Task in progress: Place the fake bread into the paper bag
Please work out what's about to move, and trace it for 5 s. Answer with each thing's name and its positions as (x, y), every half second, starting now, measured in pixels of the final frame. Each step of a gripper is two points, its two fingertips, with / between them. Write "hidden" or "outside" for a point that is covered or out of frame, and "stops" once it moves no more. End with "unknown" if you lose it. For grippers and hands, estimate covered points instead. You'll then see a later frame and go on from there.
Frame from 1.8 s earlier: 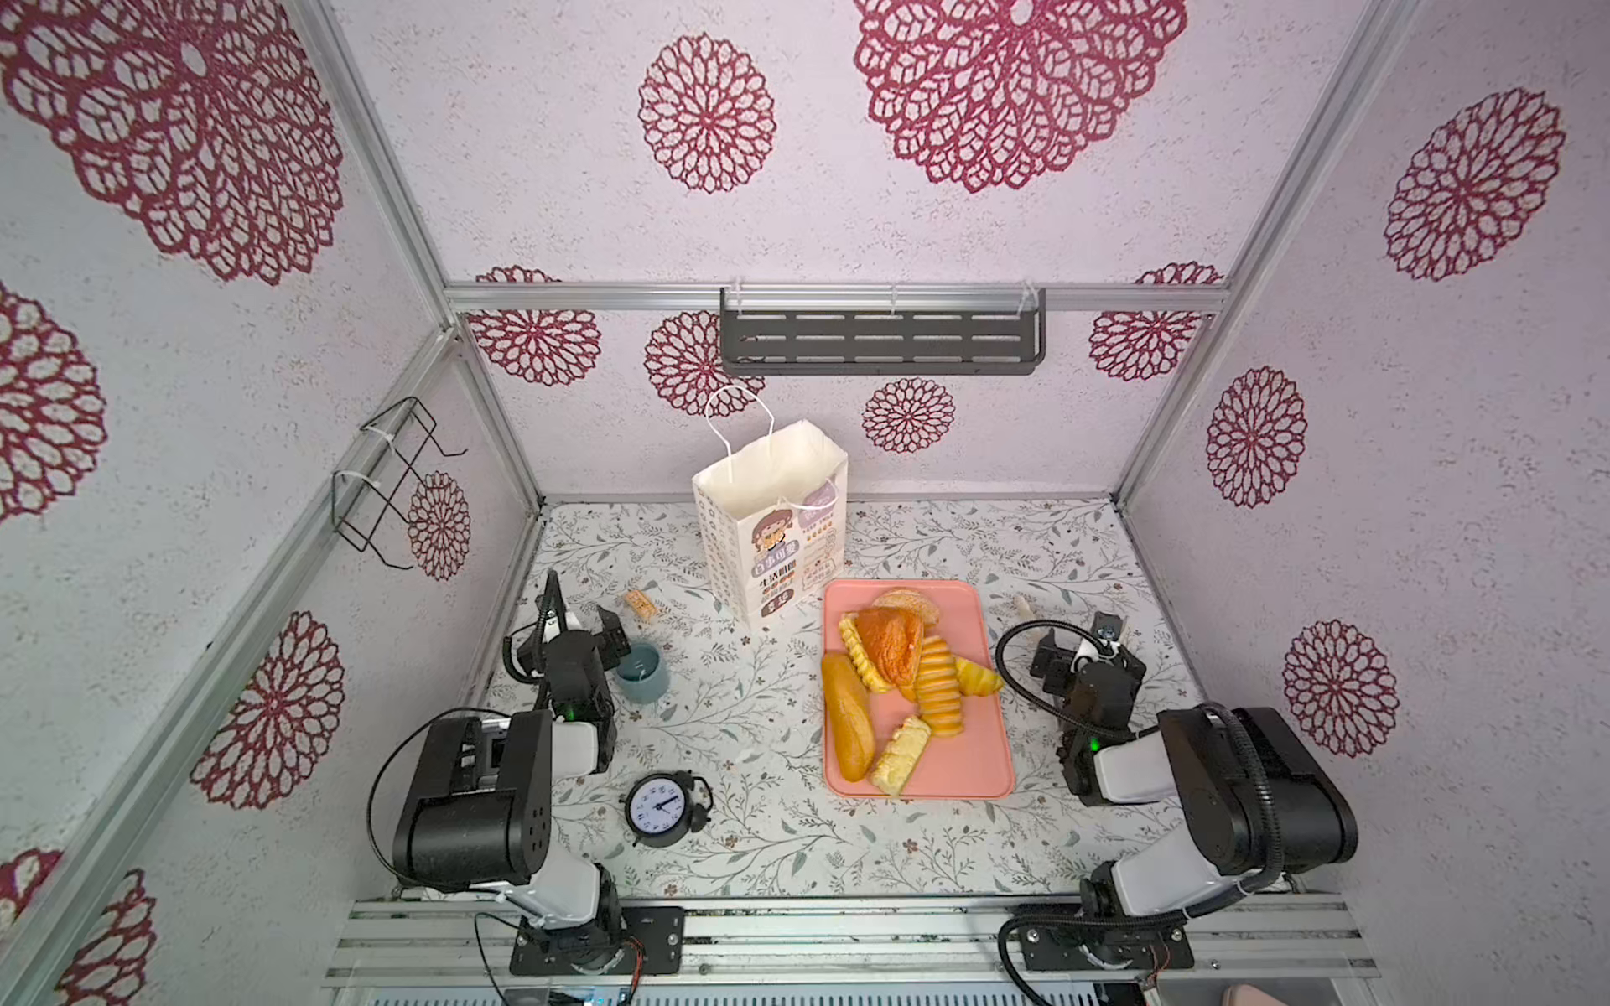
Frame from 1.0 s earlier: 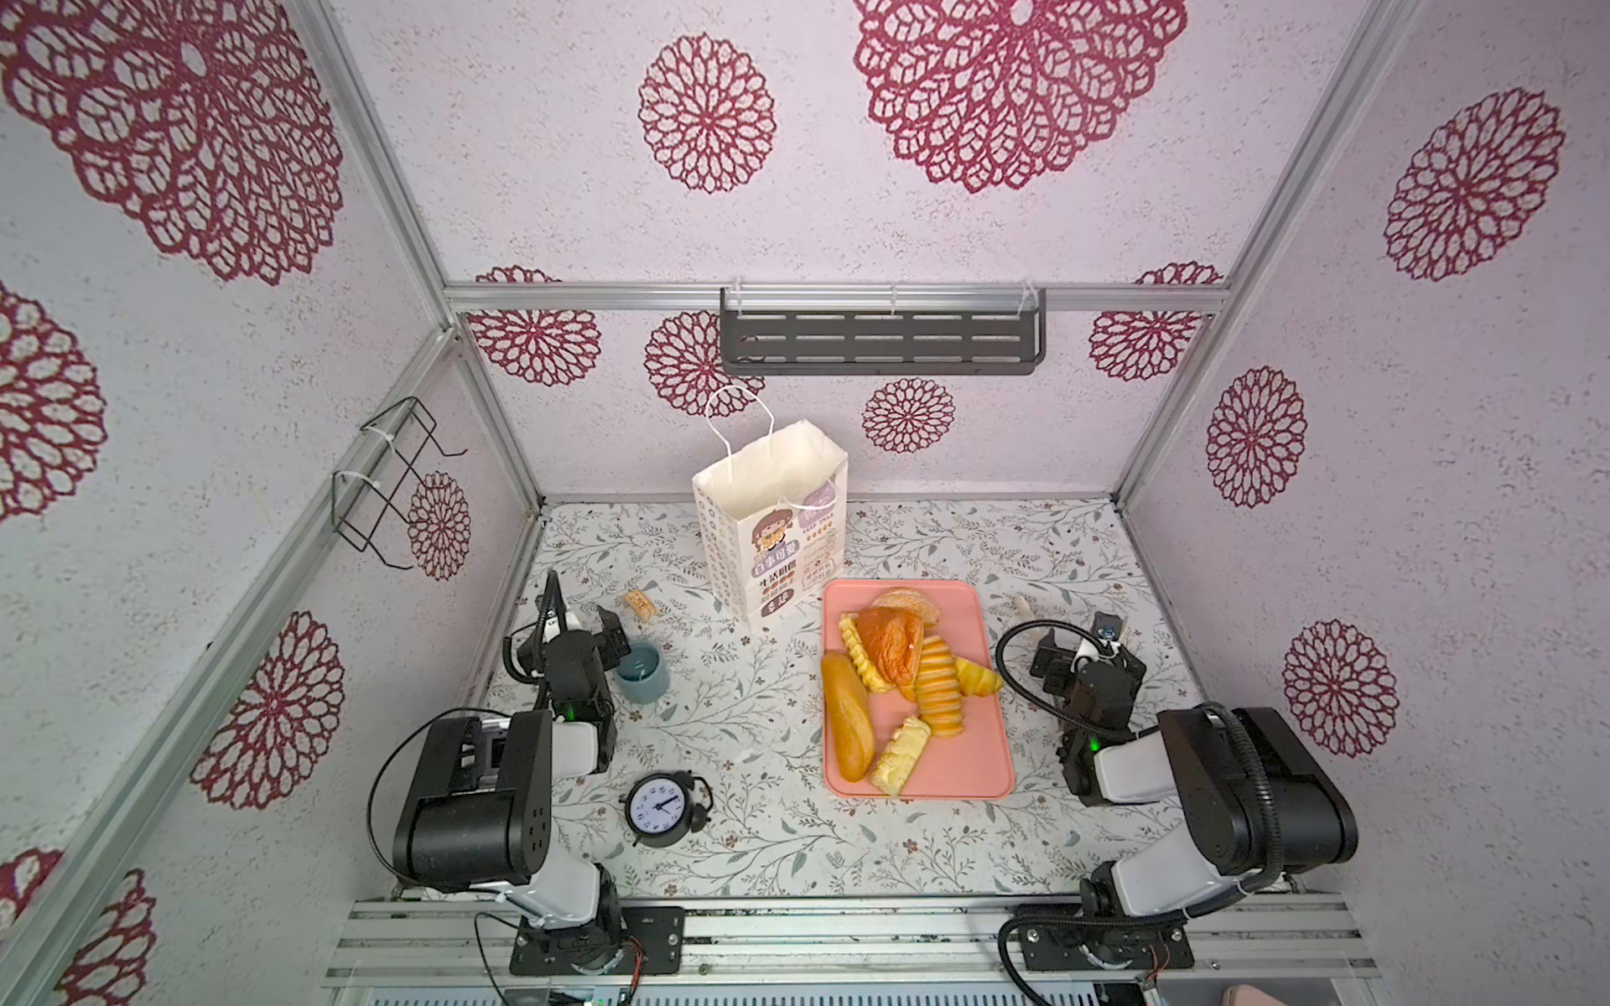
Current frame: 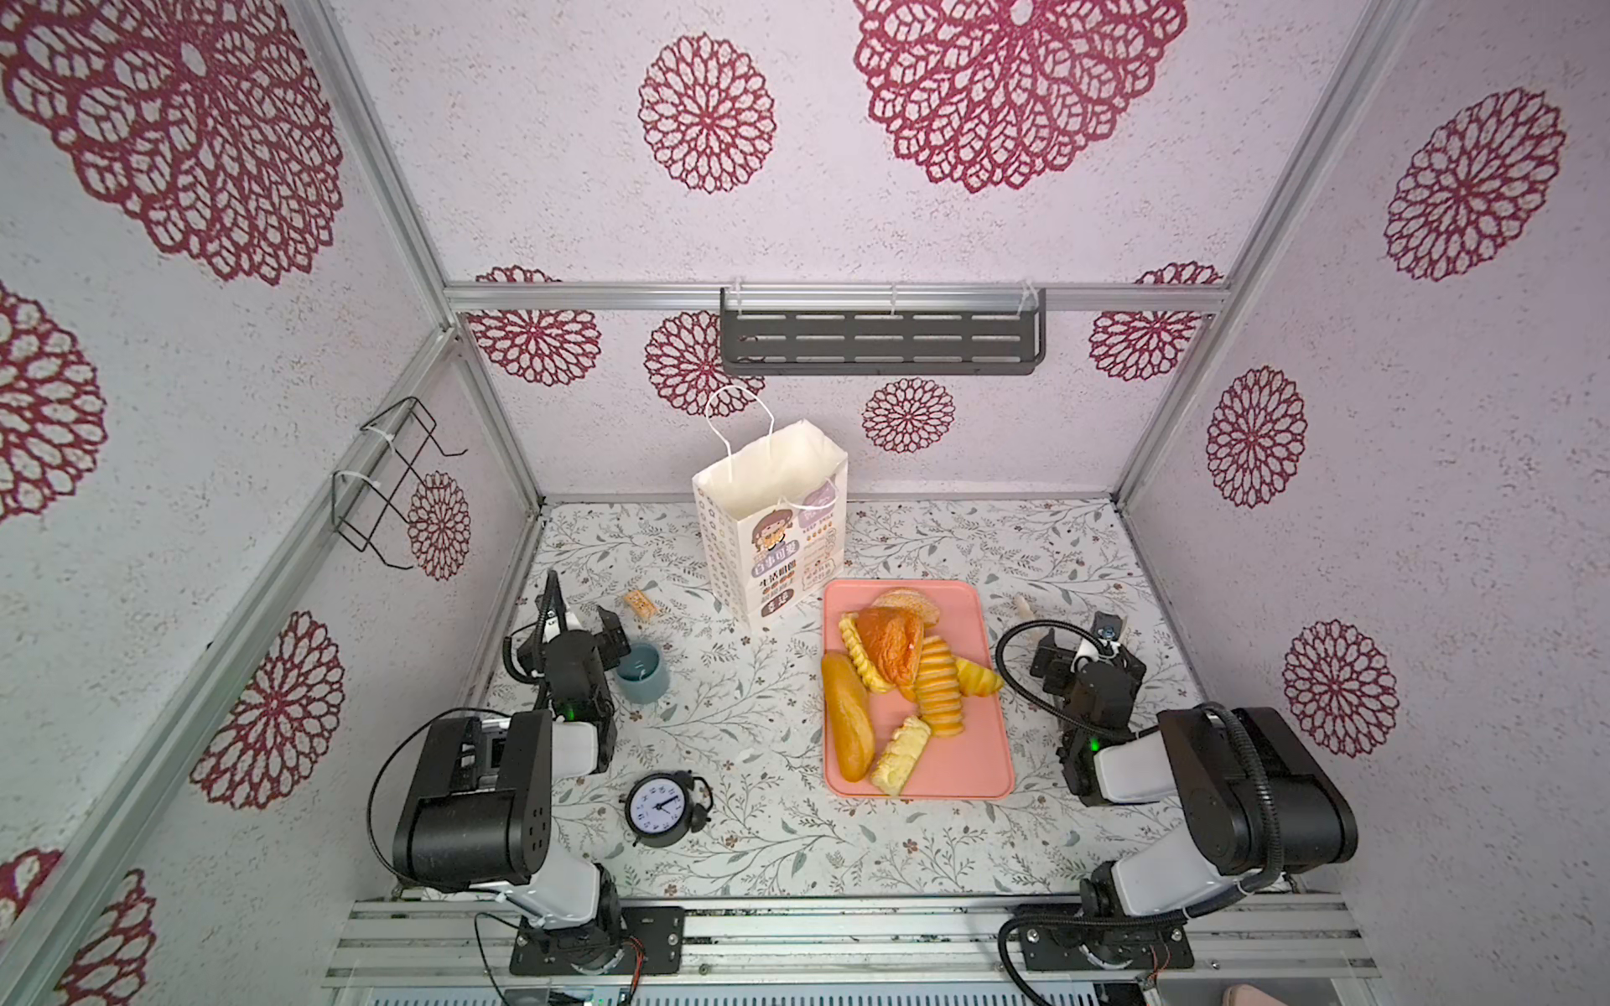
white paper bag: (772, 523) (772, 523) (772, 523) (772, 523) (772, 523) (772, 523) (773, 523) (775, 523) (773, 521) (742, 547) (721, 577)
robot's left gripper: (535, 636)/(596, 612) (535, 636)/(597, 612) (511, 605)/(574, 576) (522, 516)/(584, 486) (622, 475)/(673, 463) (663, 462)/(710, 461) (692, 466)/(728, 467) (709, 468)/(728, 469) (713, 480)/(715, 480) (678, 507)/(679, 506) (656, 560)/(657, 559)
robot's right gripper: (1053, 633)/(1118, 649) (1053, 633)/(1118, 649) (1065, 643)/(1133, 662) (1127, 618)/(1190, 657) (1030, 600)/(1070, 616) (952, 632)/(990, 640) (944, 642)/(980, 650) (955, 642)/(991, 652) (983, 632)/(1023, 646) (1002, 628)/(1070, 653) (1006, 624)/(1075, 648)

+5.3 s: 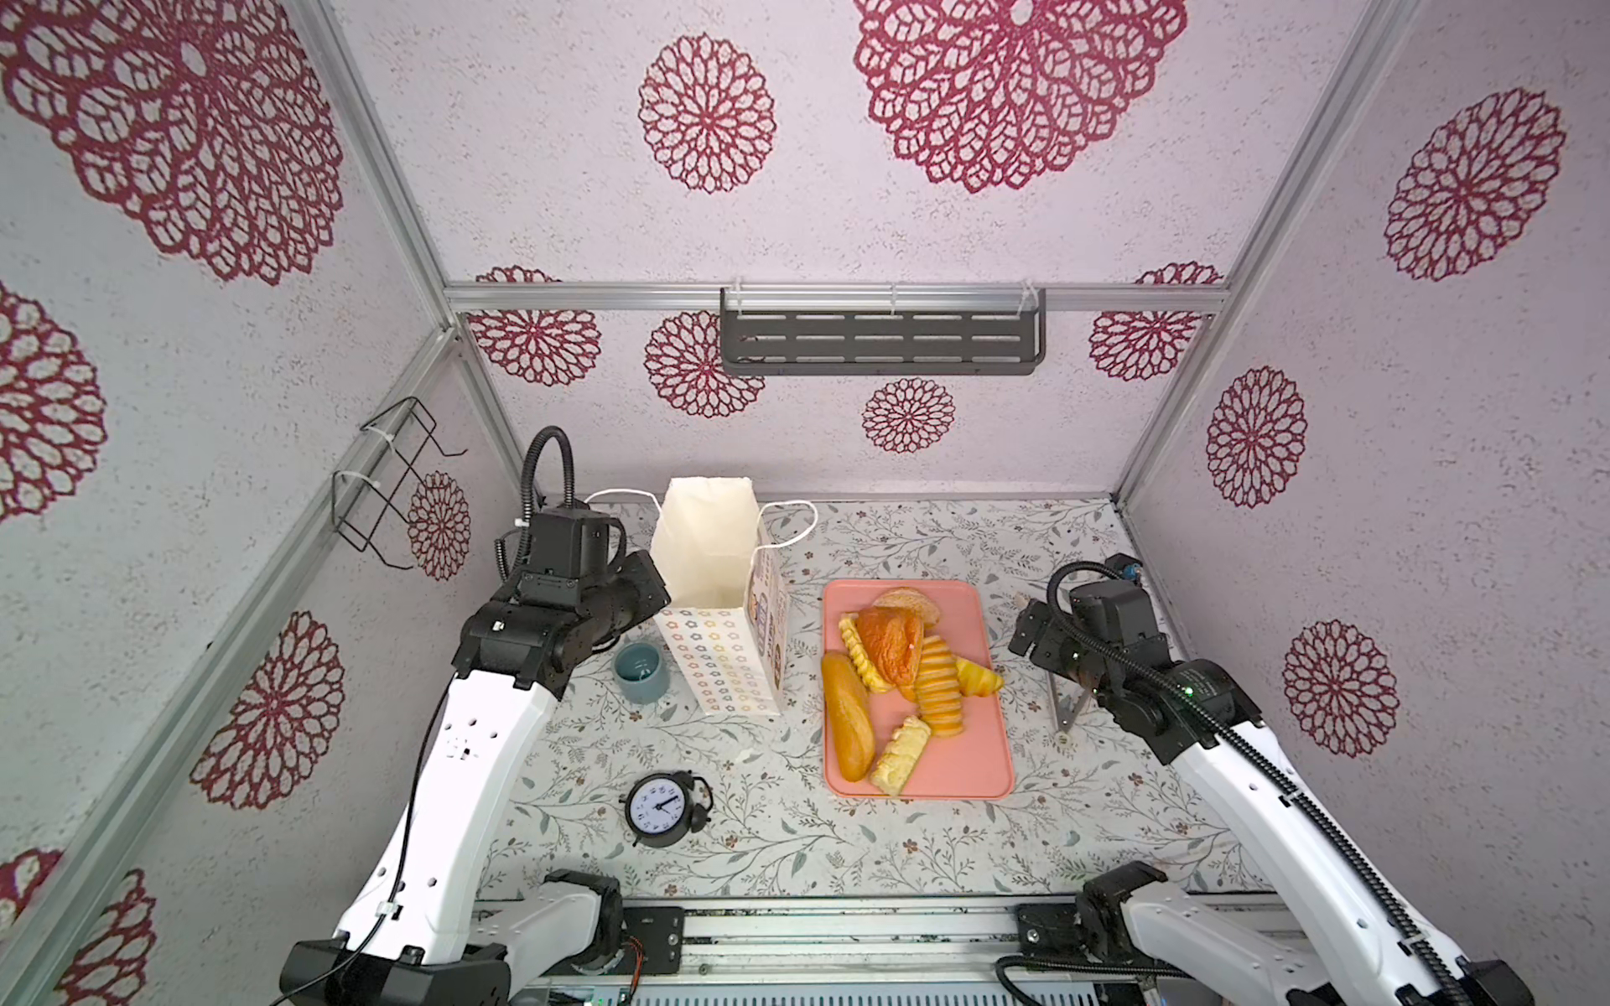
white paper bag: (720, 599) (728, 617) (724, 631) stops
white-tipped tongs: (1059, 664) (1059, 664) (1059, 664) (1059, 664) (1059, 664) (1059, 664) (1059, 664) (1061, 663) (1068, 660) (1072, 651) (1064, 621)
robot's left gripper: (654, 585)/(656, 584) (665, 613)/(666, 612) (649, 623)/(680, 605) (608, 606)/(675, 572) (610, 593)/(678, 563) (605, 593)/(673, 563) (604, 599)/(670, 568) (604, 597)/(669, 566) (606, 599)/(670, 568) (603, 589)/(666, 559) (636, 574)/(698, 554)
robot's right gripper: (1023, 618)/(1091, 647) (1042, 638)/(1104, 669) (1045, 655)/(1105, 688) (1057, 672)/(1117, 707) (1046, 685)/(1104, 712) (1037, 685)/(1097, 710) (1041, 670)/(1095, 692) (1038, 671)/(1094, 693) (1047, 666)/(1092, 684) (1064, 660)/(1089, 671) (1044, 627)/(1068, 640)

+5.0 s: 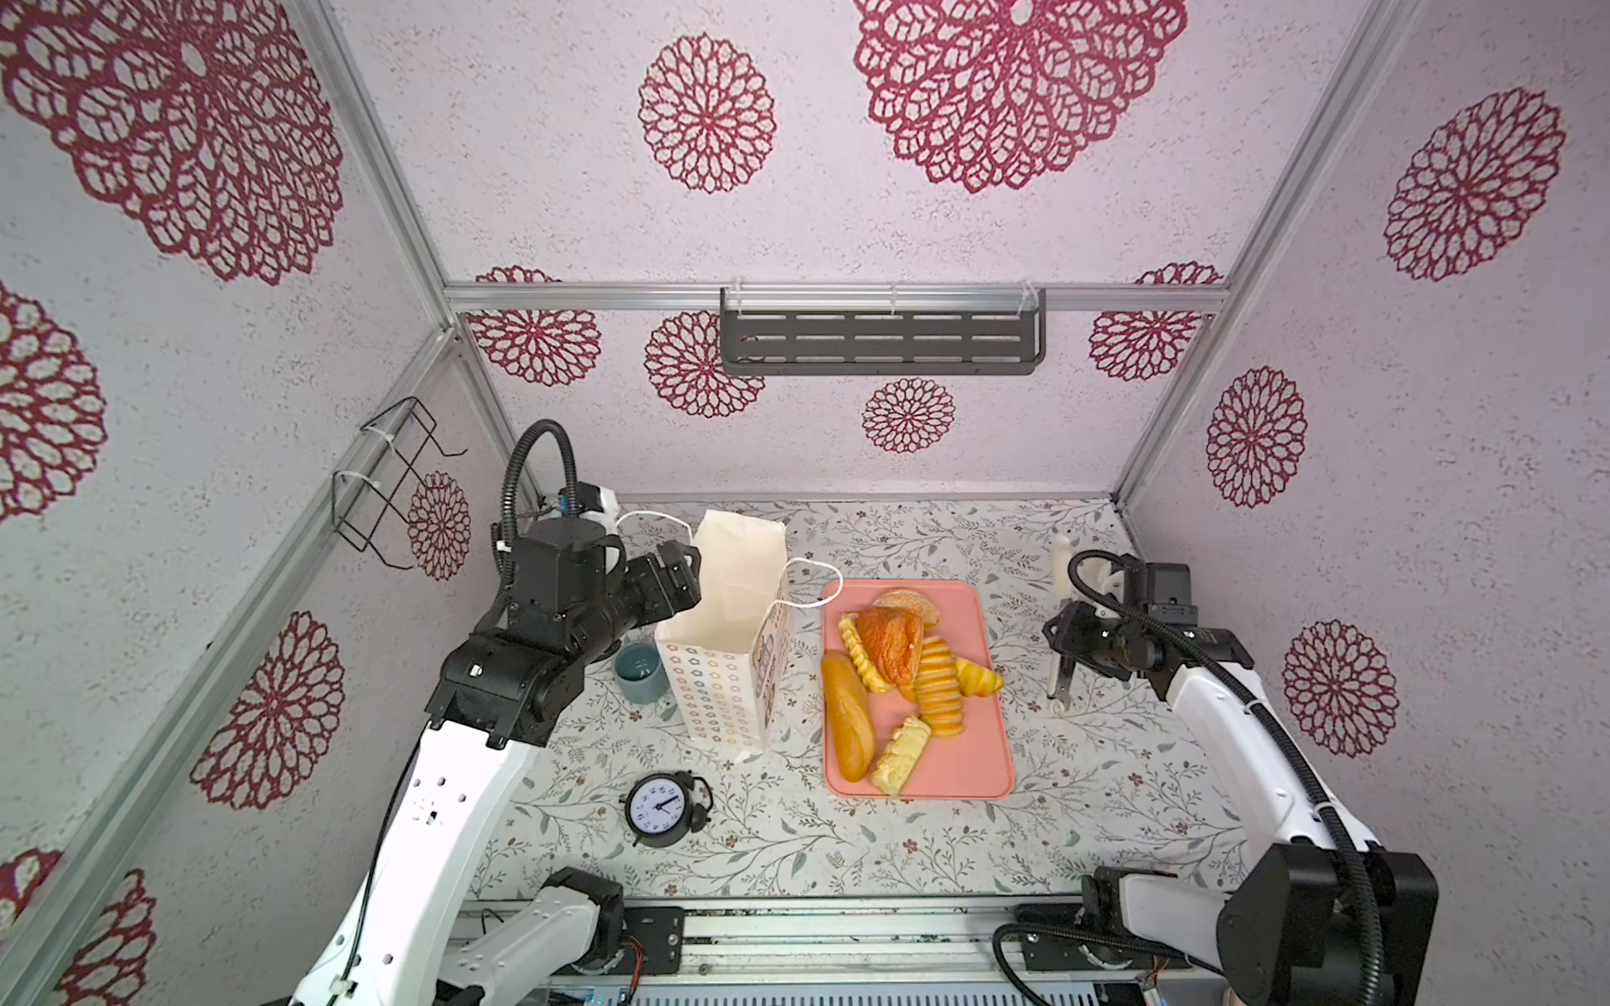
white-tipped tongs: (1064, 621) (1037, 568) (1039, 538) (1046, 528) (1054, 516) (1046, 513) (1043, 548) (1040, 583) (1037, 619) (1014, 674) (1004, 666)
robot's left gripper: (637, 573)/(698, 554) (751, 558)/(802, 558) (915, 594)/(952, 601) (965, 605)/(1000, 613) (991, 604)/(1031, 612) (1016, 609)/(1033, 612) (1015, 614)/(1029, 616) (987, 602)/(1030, 611) (820, 503)/(888, 517) (614, 509)/(686, 497) (552, 549)/(618, 523)
robot's right gripper: (1044, 626)/(1068, 640) (1015, 575)/(1029, 592) (1015, 547)/(1024, 568) (1021, 535)/(1026, 555) (1027, 521)/(1028, 540) (1016, 526)/(1015, 544) (1008, 523)/(1010, 546) (1008, 545)/(1017, 561) (1011, 637)/(1034, 650) (999, 696)/(1028, 706) (990, 686)/(1023, 695)

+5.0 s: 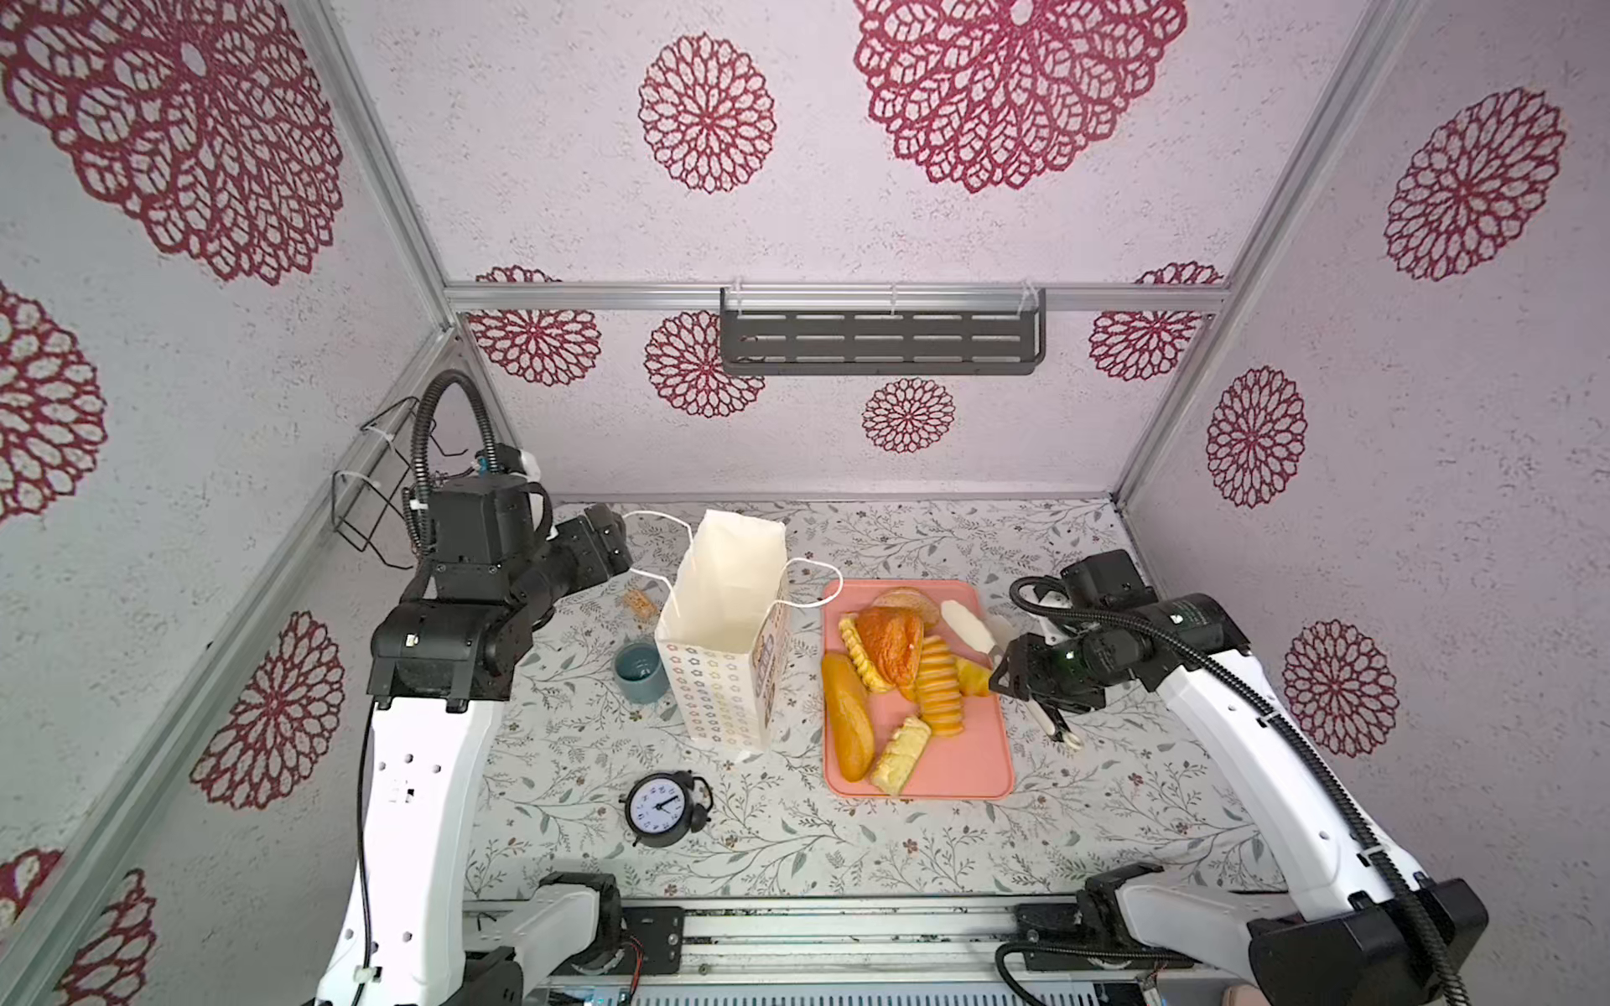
white-tipped tongs: (1004, 666) (984, 664) (962, 651) (949, 645) (940, 641) (937, 639) (942, 639) (951, 606) (931, 575) (869, 559) (815, 549)
orange croissant: (890, 644) (890, 644) (890, 644) (890, 644) (890, 644) (890, 643) (888, 637) (891, 599) (866, 561) (797, 535) (738, 519)
robot's left gripper: (552, 549)/(618, 523) (552, 580)/(603, 542) (585, 599)/(624, 561) (622, 602)/(663, 571) (628, 608)/(670, 579) (633, 605)/(675, 576) (647, 604)/(686, 578) (651, 603)/(688, 579) (661, 604)/(685, 590) stops
robot's right gripper: (990, 686)/(1023, 695) (968, 680)/(999, 686) (951, 669)/(977, 673) (942, 667)/(969, 671) (934, 662)/(961, 665) (934, 661)/(955, 663) (938, 659)/(951, 660) (941, 637)/(955, 639) (946, 559)/(960, 562) (848, 524)/(859, 527) (801, 571)/(814, 572)

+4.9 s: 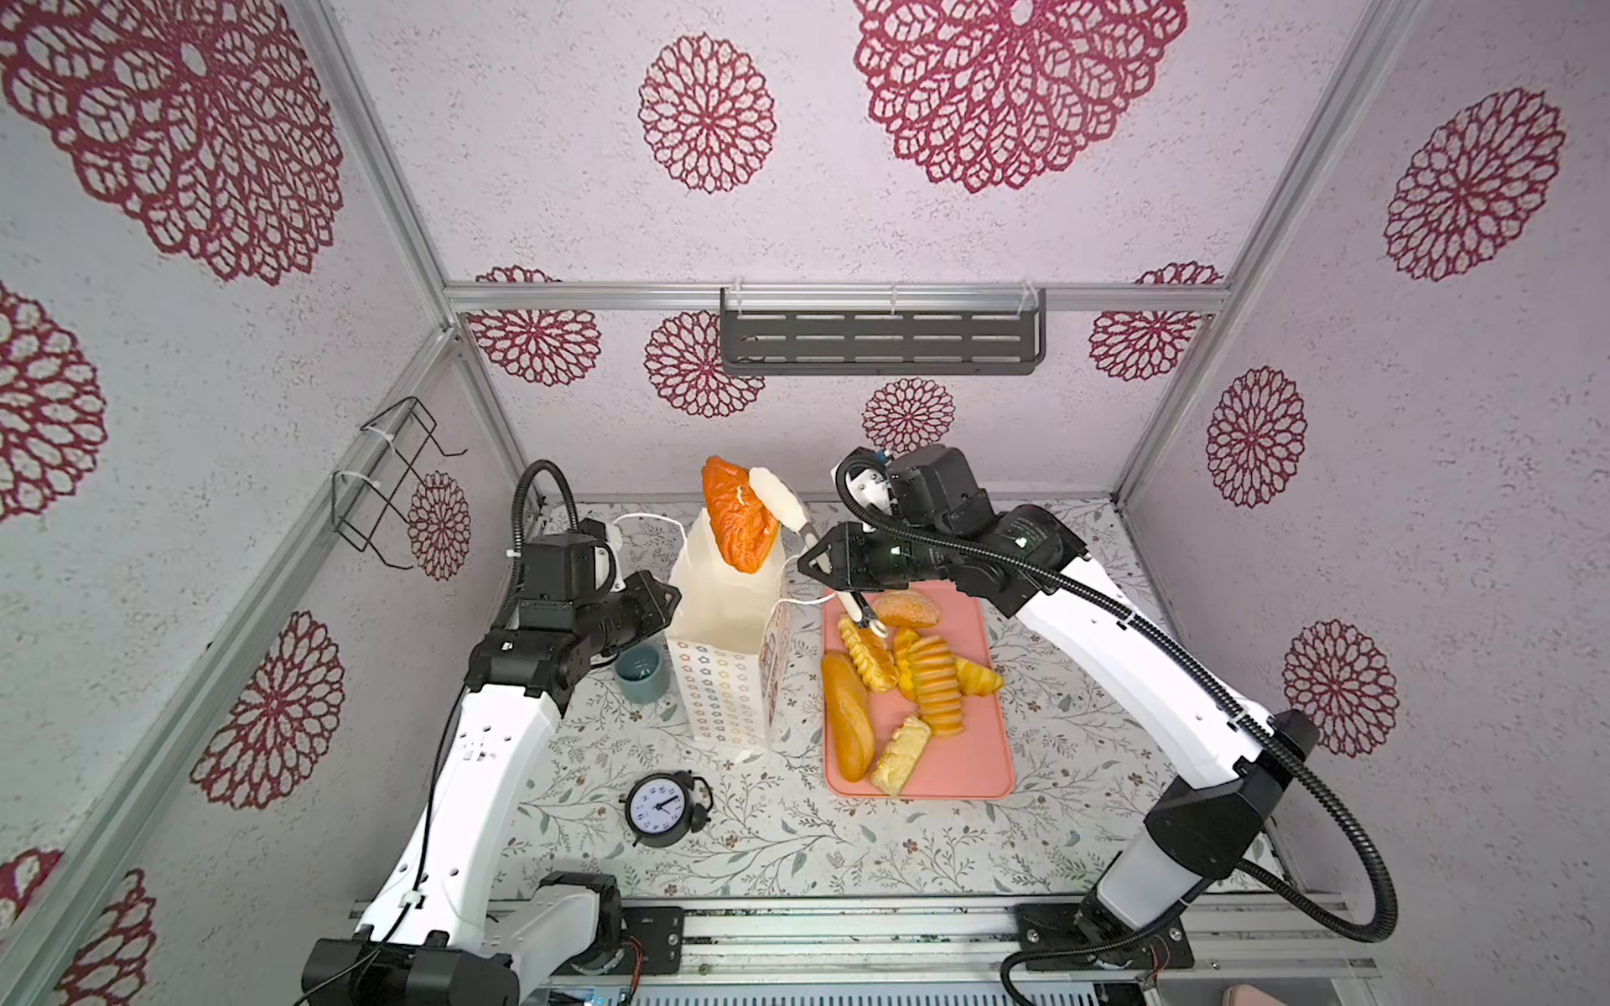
white-tipped tongs: (815, 546) (817, 570) (824, 575) (821, 562) (897, 615) (971, 741) (966, 786) (945, 785) (936, 785) (954, 787) (968, 749)
orange croissant: (737, 513) (743, 558) (747, 601) hidden hidden hidden hidden hidden hidden hidden hidden
pale yellow bread roll: (898, 754) (898, 754) (898, 754) (898, 754) (898, 754) (898, 754) (898, 754) (898, 754) (900, 754) (909, 746) (914, 690)
robot's right gripper: (801, 566)/(814, 568) (804, 597)/(818, 596) (799, 598)/(824, 595) (803, 579)/(826, 577) (918, 626)/(946, 626) (974, 775)/(1003, 782) (949, 811)/(981, 823) (930, 808)/(961, 820) (923, 813)/(951, 822) (940, 812)/(955, 817) (950, 765)/(965, 769)

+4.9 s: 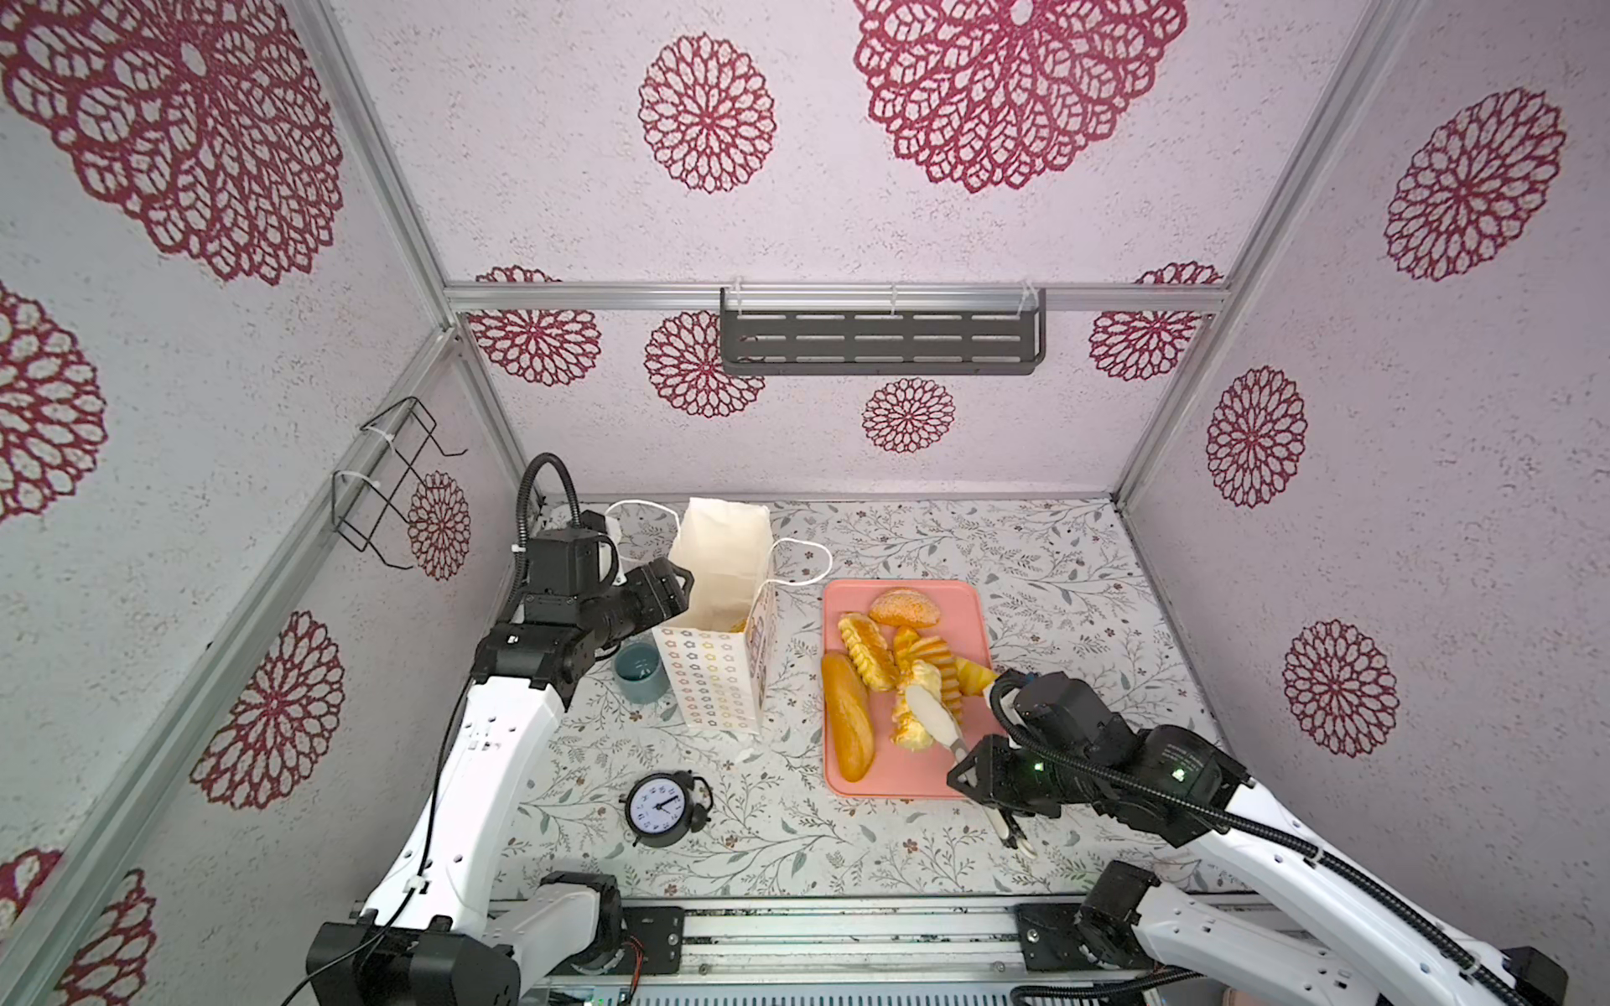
white-tipped tongs: (969, 762) (961, 663) (841, 581) (802, 576) (793, 581) (853, 583) (917, 703) (902, 749) (889, 759) stops
pale yellow bread roll: (916, 707) (902, 579) (778, 515) (739, 522) (711, 617) stops
robot's right gripper: (949, 777)/(963, 782) (938, 670)/(952, 671) (819, 593)/(832, 593) (785, 596)/(801, 596) (778, 605)/(803, 603) (837, 600)/(863, 598) (909, 728)/(937, 726) (888, 775)/(920, 772) (882, 784)/(917, 779) stops

